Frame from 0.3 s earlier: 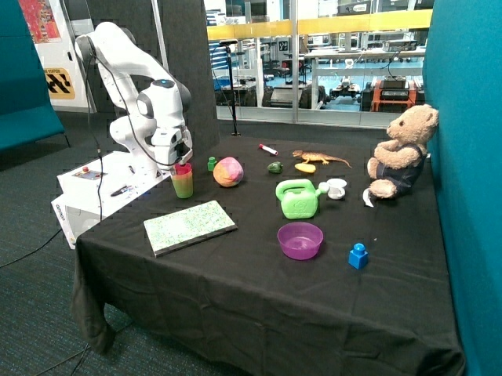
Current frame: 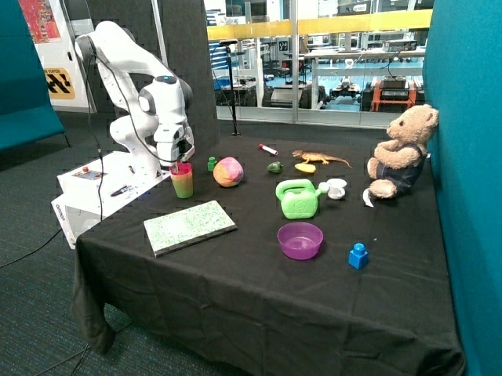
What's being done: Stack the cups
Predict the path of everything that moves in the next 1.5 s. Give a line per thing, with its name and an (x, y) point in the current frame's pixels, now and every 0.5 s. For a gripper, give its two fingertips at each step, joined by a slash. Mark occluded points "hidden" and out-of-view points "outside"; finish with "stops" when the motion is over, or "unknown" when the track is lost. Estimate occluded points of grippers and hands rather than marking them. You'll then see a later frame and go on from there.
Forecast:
gripper: (178, 171)/(185, 164) (187, 161)/(192, 155) (196, 151)/(200, 146) (202, 148)/(204, 143)

